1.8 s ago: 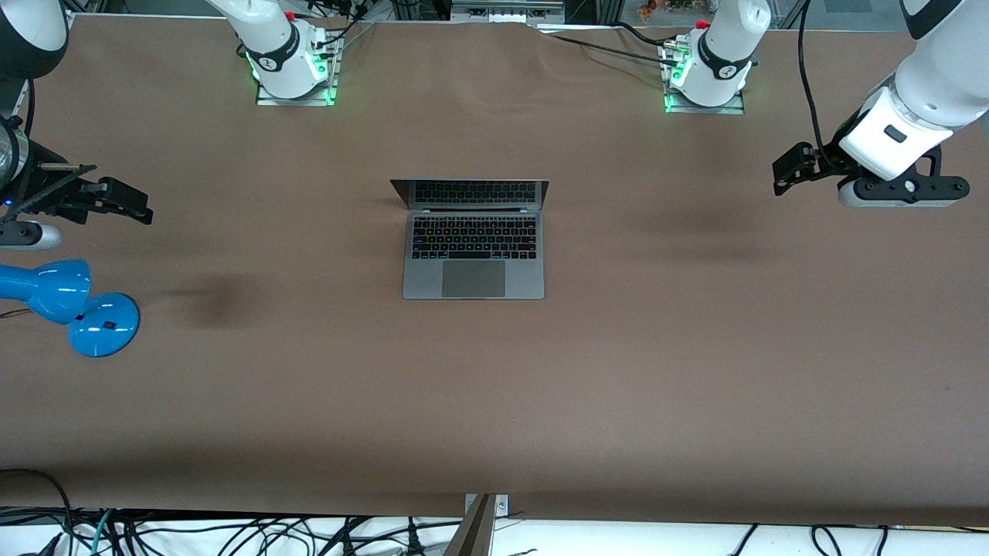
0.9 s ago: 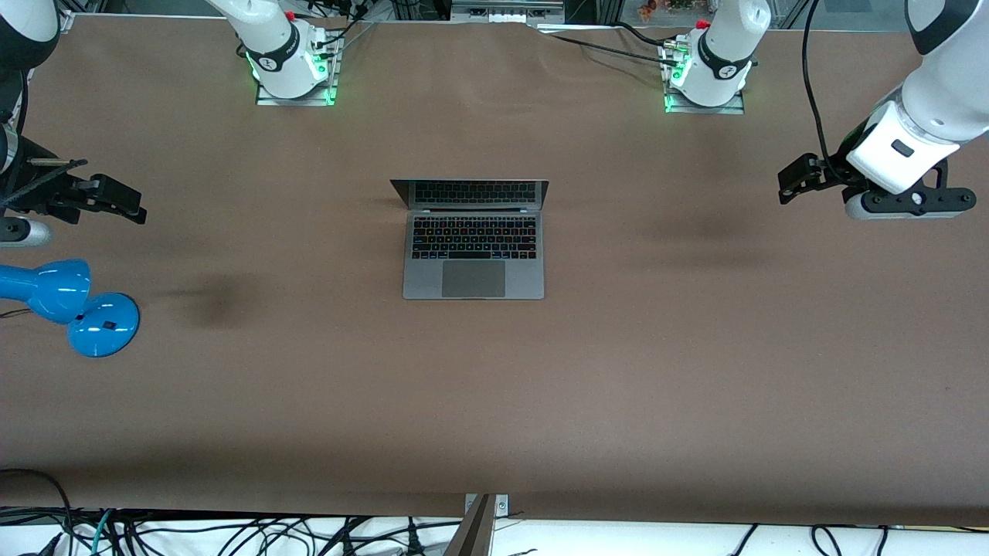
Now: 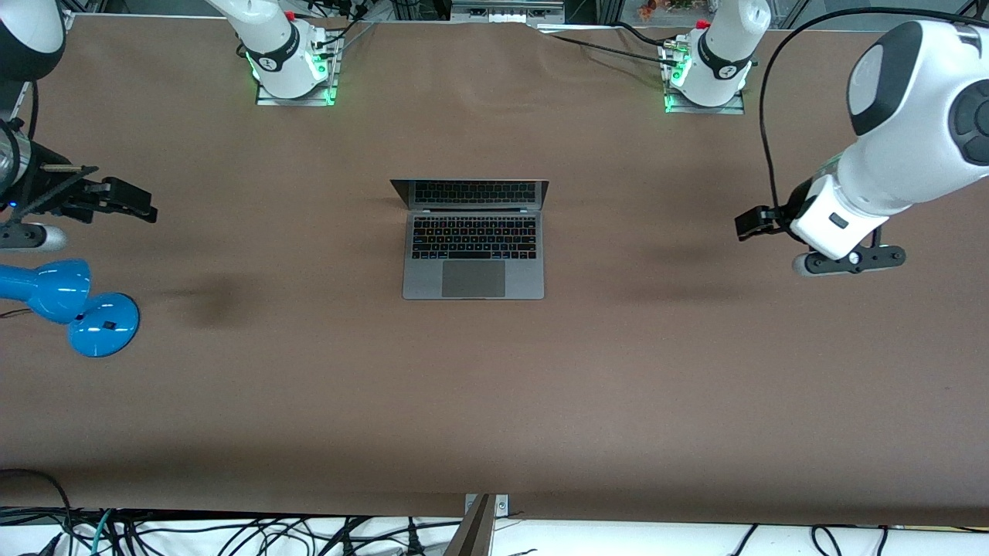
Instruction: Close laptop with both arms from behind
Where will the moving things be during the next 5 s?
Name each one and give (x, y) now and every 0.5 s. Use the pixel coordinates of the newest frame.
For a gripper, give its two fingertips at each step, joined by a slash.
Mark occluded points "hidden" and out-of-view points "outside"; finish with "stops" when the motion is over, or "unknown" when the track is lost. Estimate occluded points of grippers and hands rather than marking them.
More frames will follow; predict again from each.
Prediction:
robot's left gripper: (741, 234)/(795, 228) (689, 226)/(741, 218) (636, 205)/(687, 194) (592, 156)/(629, 148) (580, 124)/(582, 124) (561, 131)/(561, 130) (546, 143)/(546, 143) (538, 148)/(539, 147) (534, 157)/(535, 157) (533, 167)/(533, 166) (533, 174)/(533, 174)
robot's right gripper: (98, 218)/(156, 217) (199, 207)/(234, 204) (260, 213)/(281, 210) (328, 210)/(338, 207) (376, 198)/(379, 197) (394, 186)/(396, 185) (395, 168)/(396, 168) (415, 158)/(416, 158) (414, 159)/(415, 159) (421, 164)/(421, 164) (417, 176)/(418, 176)

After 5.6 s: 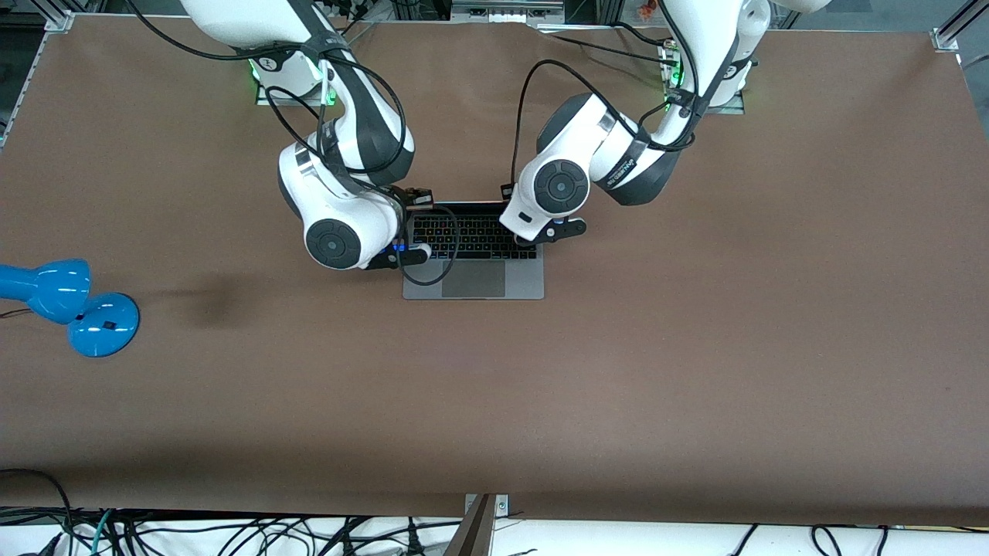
robot's left gripper: (529, 185)/(530, 185) (531, 199)/(531, 199) (531, 210)/(531, 210) (531, 220)/(531, 220) (532, 229)/(532, 229) (531, 234)/(531, 234) (530, 244)/(530, 244) stops
robot's right gripper: (410, 193)/(411, 193) (406, 208)/(407, 208) (406, 220)/(406, 220) (404, 233)/(404, 233) (401, 249)/(401, 249) (403, 260)/(404, 260) (404, 265)/(405, 265) (406, 272)/(406, 272) (407, 277)/(407, 277) stops

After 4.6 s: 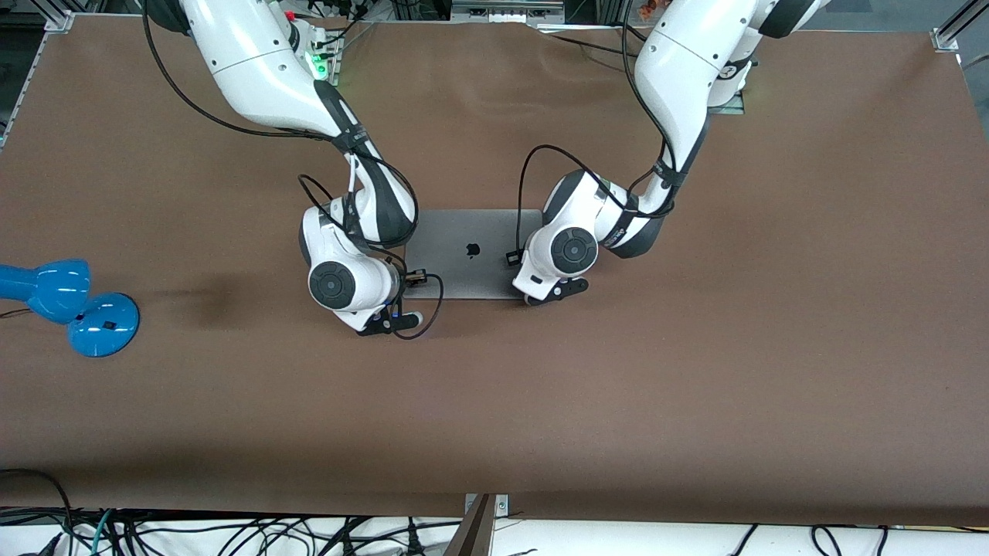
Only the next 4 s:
robot's left gripper: (529, 251)/(529, 251) (528, 253)/(528, 253) (536, 255)/(555, 251) (568, 240)/(615, 229) (648, 204)/(700, 196) (774, 167)/(834, 165) (809, 165)/(875, 166) (788, 169)/(854, 172) (792, 171)/(858, 174)
robot's right gripper: (408, 280)/(408, 280) (407, 283)/(411, 283) (348, 300)/(381, 293) (241, 297)/(293, 294) (146, 288)/(203, 291) (110, 264)/(168, 269) (88, 225)/(148, 230) (83, 206)/(144, 212) (85, 194)/(145, 199)

